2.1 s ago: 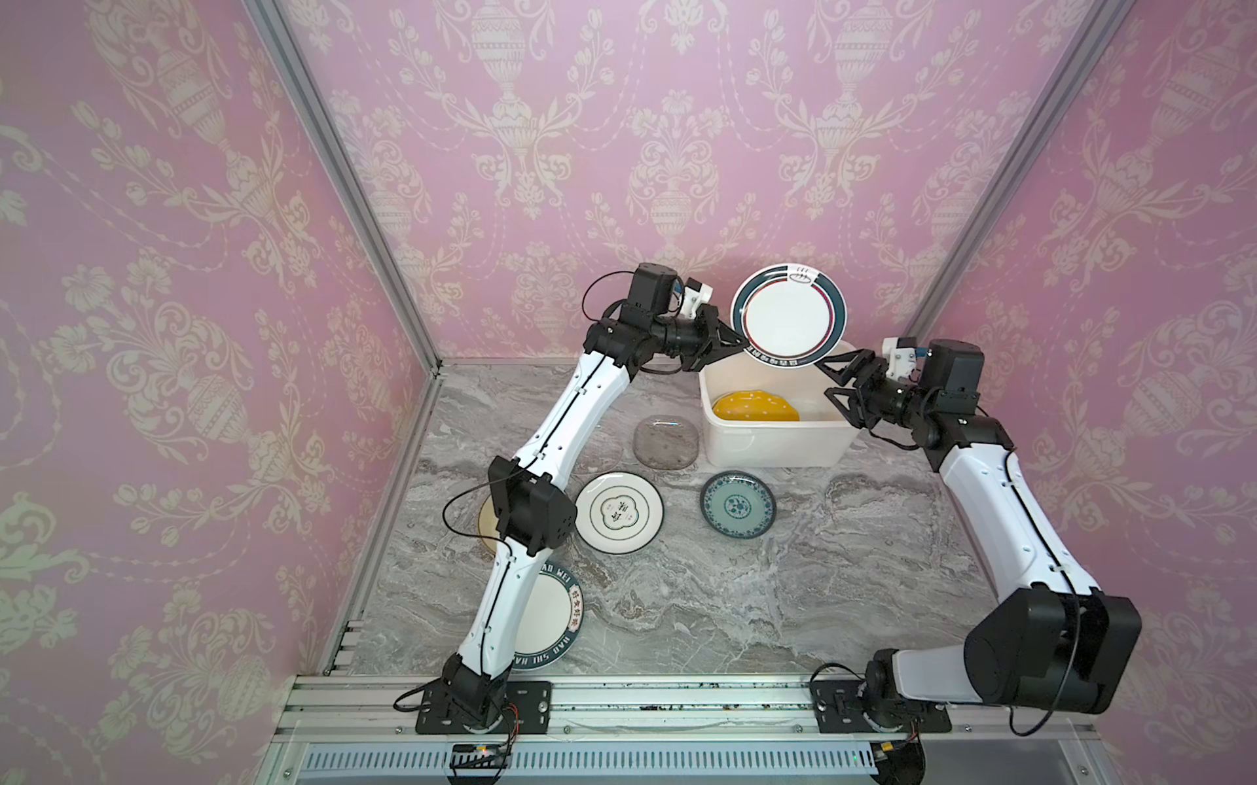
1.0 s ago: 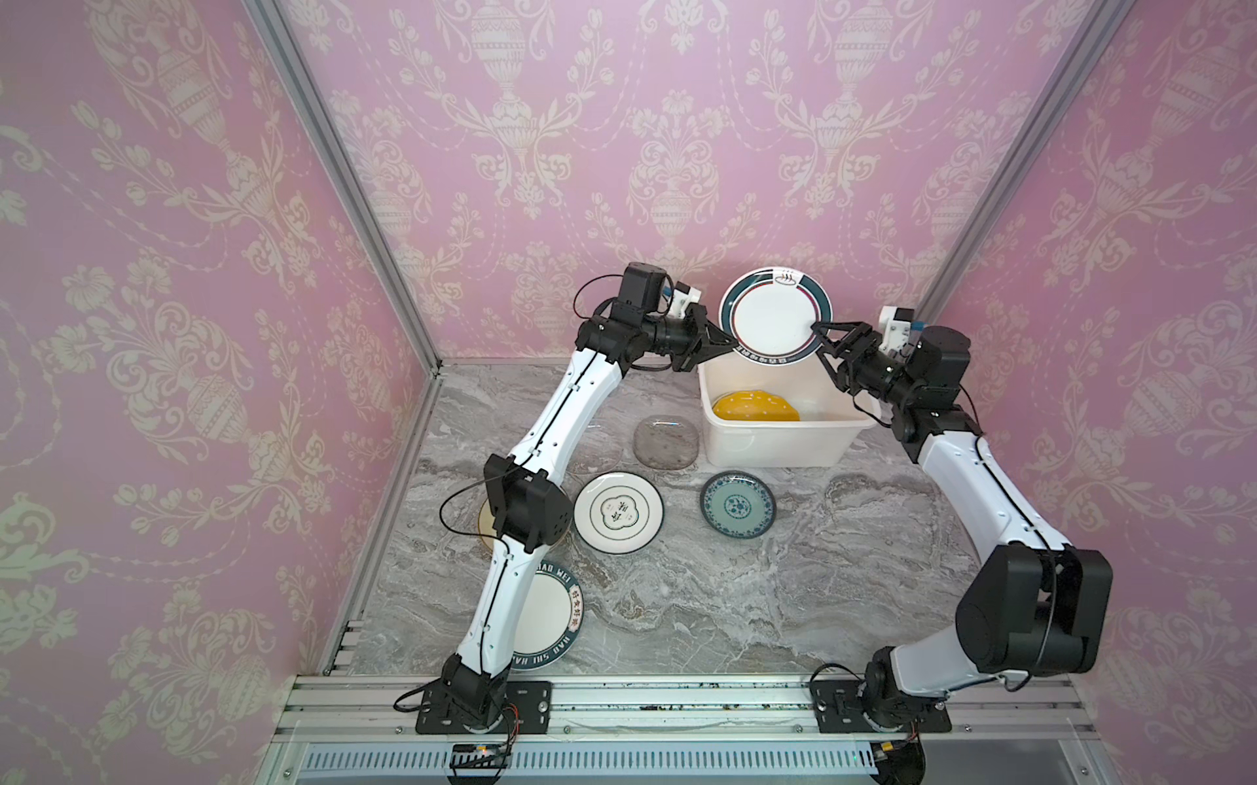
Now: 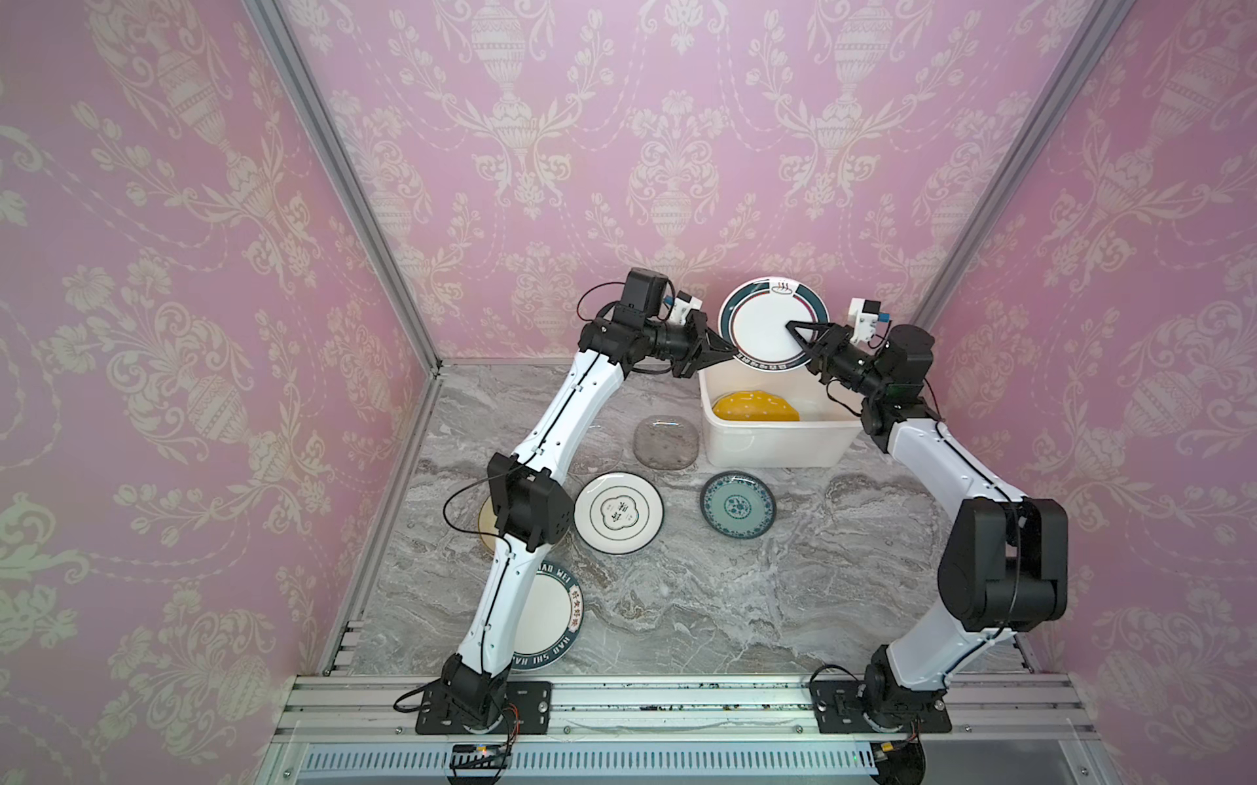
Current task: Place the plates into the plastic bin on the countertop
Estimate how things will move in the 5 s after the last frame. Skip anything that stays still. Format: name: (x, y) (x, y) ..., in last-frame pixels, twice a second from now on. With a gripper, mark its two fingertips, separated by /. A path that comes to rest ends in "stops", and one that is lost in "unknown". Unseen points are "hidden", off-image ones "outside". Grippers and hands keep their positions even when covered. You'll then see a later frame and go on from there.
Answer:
white plate with green and red rim: (774, 324) (772, 326) (776, 345) (765, 361) (754, 376) (750, 394) (750, 403) (750, 409) stops
robot's left gripper: (735, 352)/(737, 350) (735, 353)/(737, 349) (708, 365)/(730, 346) (670, 352)/(711, 337) (647, 349)/(694, 342) (633, 355)/(682, 354) (633, 349)/(682, 349) (635, 353)/(683, 353) (635, 354)/(683, 354) (622, 349)/(672, 351) (526, 356)/(586, 351)
robot's right gripper: (788, 323)/(788, 331) (786, 327)/(786, 330) (788, 347)/(789, 350) (787, 350)/(789, 353) (768, 373)/(770, 375) (757, 392)/(760, 394) (753, 400)/(756, 402) (752, 409)/(764, 418) (755, 409)/(776, 421) (755, 414)/(791, 429) (783, 372)/(826, 386)

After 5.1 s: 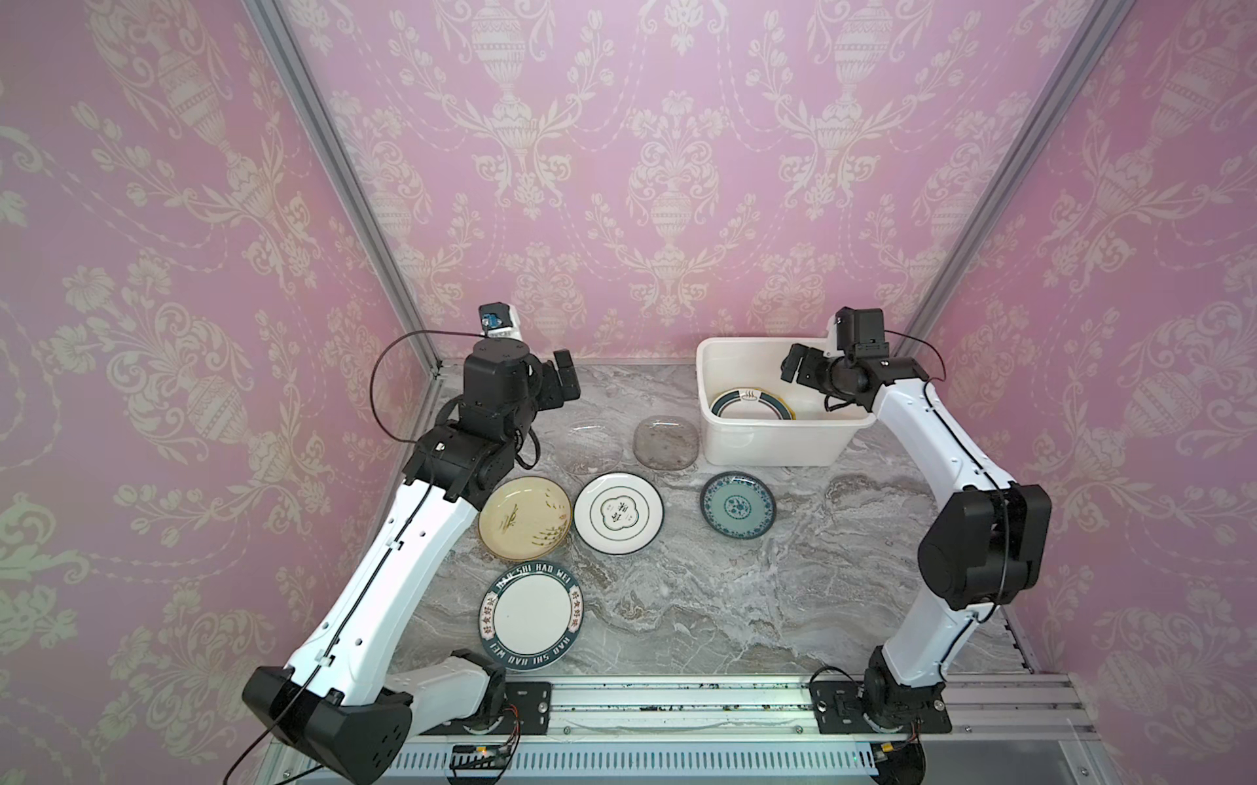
white plate with lettered green rim: (530, 612) (530, 612) (530, 612) (530, 612) (530, 612) (530, 612) (530, 612) (530, 612) (530, 614) (530, 616) (577, 587)
robot's left gripper: (506, 365)/(567, 354) (471, 473)/(528, 443) (463, 547)/(523, 518) (478, 571)/(536, 547) (455, 589)/(507, 550) (446, 628)/(491, 580) (466, 637)/(504, 587) (484, 635)/(516, 587) (491, 632)/(520, 585) (489, 622)/(519, 574) (494, 575)/(527, 533)
robot's right gripper: (785, 364)/(829, 379) (795, 394)/(831, 417) (686, 500)/(714, 501) (608, 555)/(642, 553) (548, 548)/(581, 542) (557, 569)/(586, 565) (550, 571)/(576, 570) (550, 580)/(570, 580) (559, 586)/(566, 586) (573, 590)/(575, 590) (616, 568)/(618, 568)

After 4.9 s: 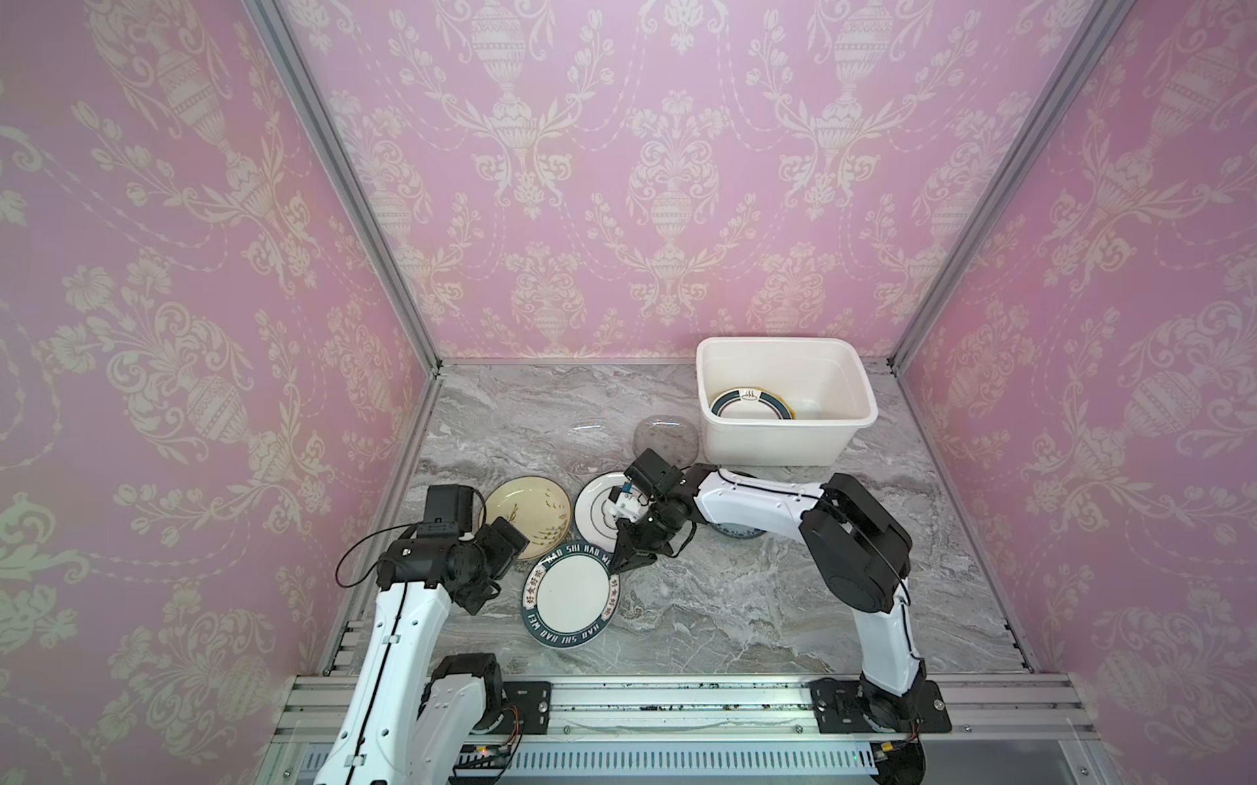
white plate with lettered green rim: (570, 595) (609, 557) (636, 502) (634, 491) (646, 487) (652, 470) (665, 463) (669, 455) (676, 442) (717, 412) (758, 383)
robot's left gripper: (491, 586)/(524, 543) (521, 539)/(556, 507) (574, 500)/(597, 483) (604, 480)/(612, 471) (615, 480)/(617, 478) (622, 470)/(623, 467) (636, 465)/(637, 463) (639, 457)/(641, 454) (639, 462)/(648, 448) (621, 447)/(639, 432) (624, 461)/(649, 447)
robot's right gripper: (611, 571)/(612, 571) (654, 537)/(655, 537) (687, 494)/(688, 494) (685, 485)/(686, 486) (692, 479)/(694, 481) (687, 457)/(698, 470) (687, 442)/(693, 453) (682, 447)/(685, 453) (685, 444)/(686, 446) (764, 384)/(765, 387) (782, 373)/(784, 376)

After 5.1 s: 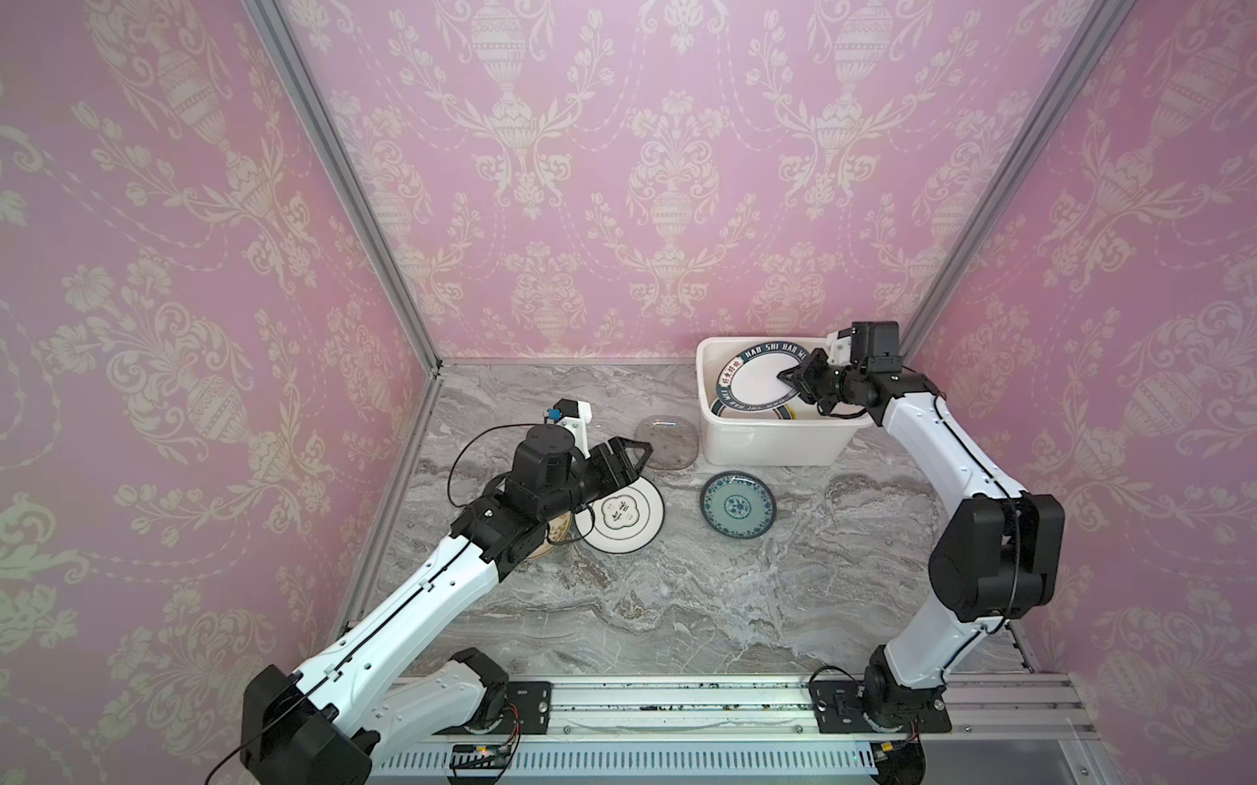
white plate with lettered green rim: (766, 377) (761, 392) (758, 399) (758, 400) (756, 406) stops
robot's left gripper: (626, 463)/(651, 449) (641, 457)/(668, 444) (647, 462)/(675, 450) (649, 463)/(677, 451) (651, 463)/(678, 451) (653, 467)/(680, 454) (657, 464)/(684, 452) (657, 463)/(683, 451) (653, 460)/(679, 448) (621, 439)/(649, 428) (582, 439)/(615, 428)
robot's right gripper: (781, 375)/(783, 378) (775, 386)/(777, 388) (767, 401)/(769, 403) (766, 399)/(768, 401) (768, 408)/(777, 413) (768, 413)/(780, 419) (767, 415)/(782, 421) (764, 420)/(784, 427) (761, 420)/(792, 429) (777, 421)/(820, 429) (780, 377)/(831, 378)

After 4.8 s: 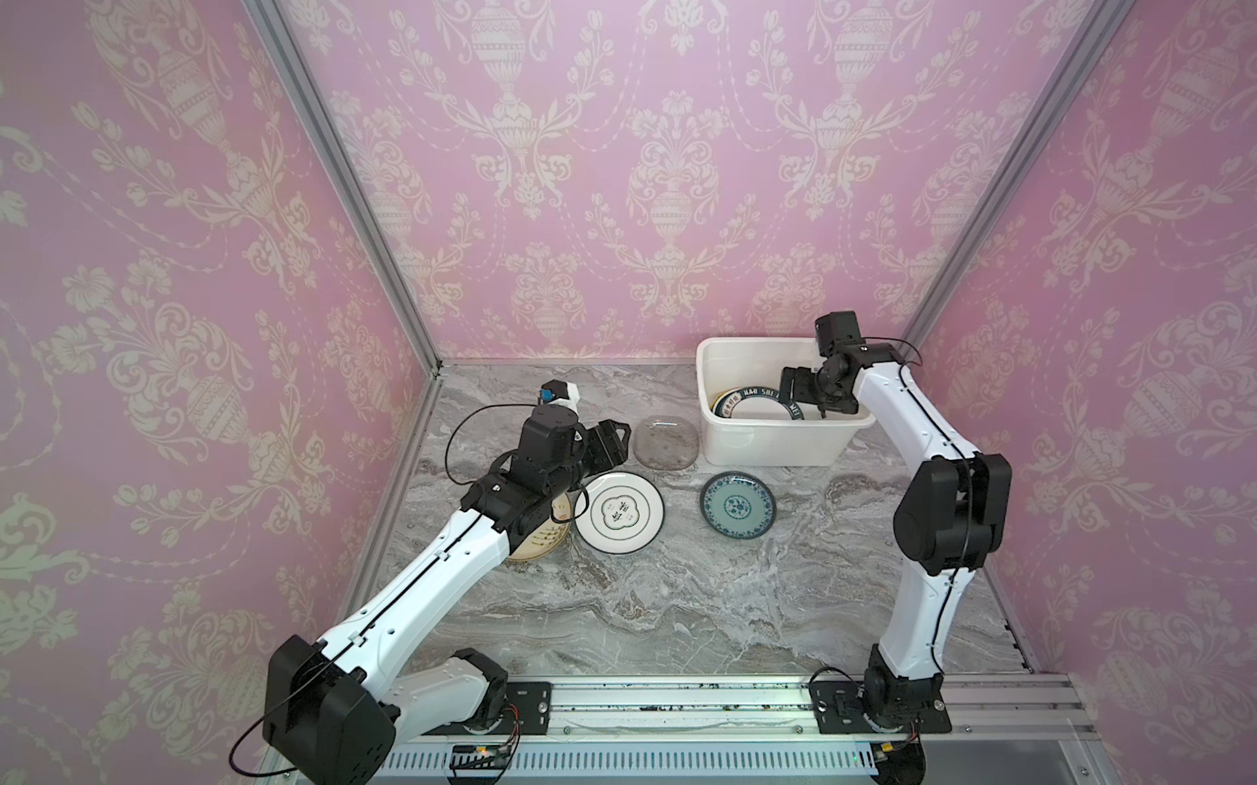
white plate with thin black rim: (619, 512) (619, 512) (619, 512) (619, 512) (619, 512) (618, 513) (615, 514) (629, 530) (653, 551) (650, 530) (642, 513)
robot's left gripper: (597, 440)/(628, 429) (551, 445)/(588, 432) (539, 478)/(582, 465) (562, 498)/(599, 478) (566, 506)/(600, 483) (566, 509)/(600, 486) (569, 511)/(602, 488) (571, 519)/(606, 500) (575, 551)/(610, 535) (585, 564)/(615, 547) (608, 537)/(625, 522)
robot's right gripper: (783, 394)/(830, 401) (801, 361)/(859, 363) (772, 404)/(807, 418) (685, 504)/(711, 522) (663, 528)/(681, 541) (653, 527)/(665, 535) (654, 525)/(656, 526) (671, 538)/(673, 538) (697, 560)/(699, 561) (695, 534)/(696, 534) (685, 523)/(686, 524)

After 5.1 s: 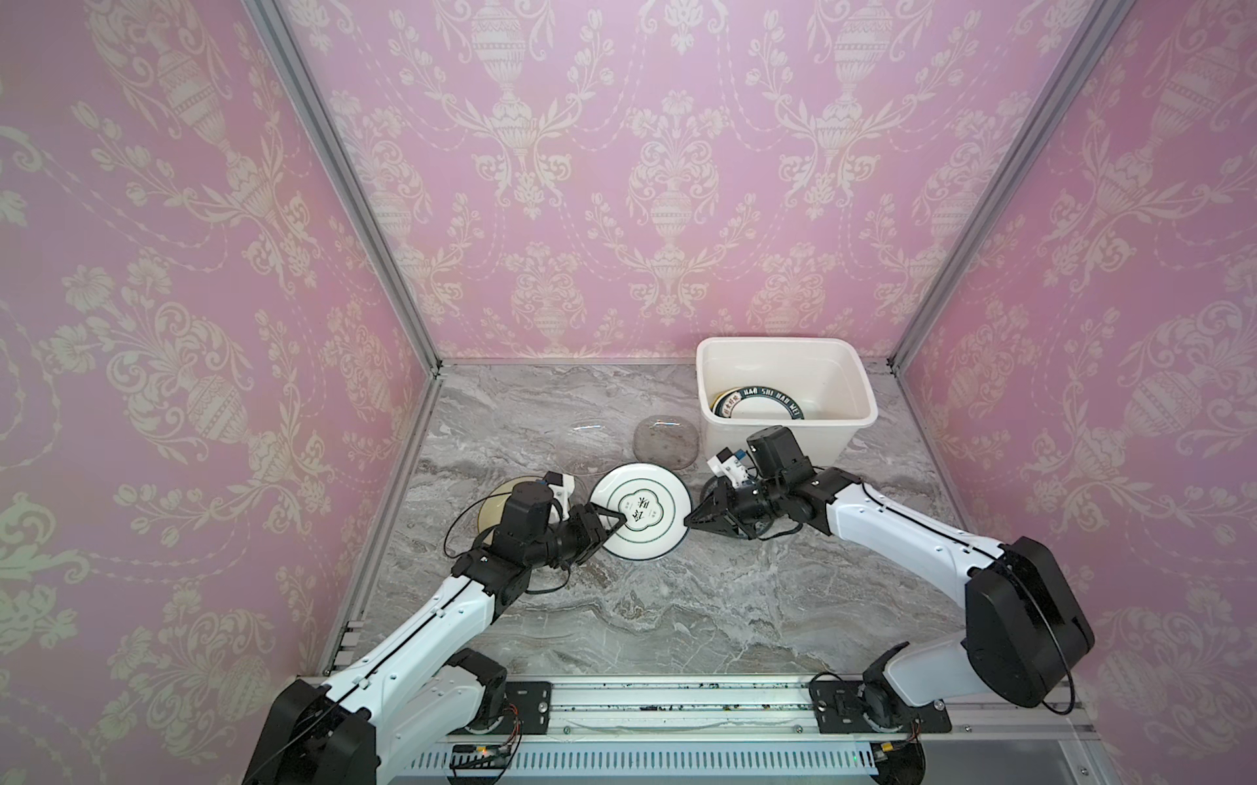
white plate with thin black rim: (640, 510) (640, 497) (639, 490) (640, 485) (642, 483) (644, 479) (652, 473) (703, 433) (754, 393) (771, 387) (770, 398)
robot's left gripper: (611, 532)/(625, 518) (619, 515)/(621, 512) (618, 510)/(619, 508) (622, 509)/(623, 506) (624, 504)/(625, 501) (627, 501)/(628, 498) (623, 499)/(633, 474) (597, 471)/(612, 444) (623, 444)/(651, 417) (634, 447)/(666, 417) (639, 452)/(671, 422)
robot's right gripper: (685, 522)/(686, 523) (684, 515)/(685, 515) (681, 495)/(693, 509) (673, 477)/(680, 490) (662, 480)/(664, 485) (661, 476)/(661, 479) (670, 469)/(671, 471) (740, 395)/(741, 398) (798, 365)/(800, 368) (786, 384)/(789, 386) (780, 398)/(783, 400)

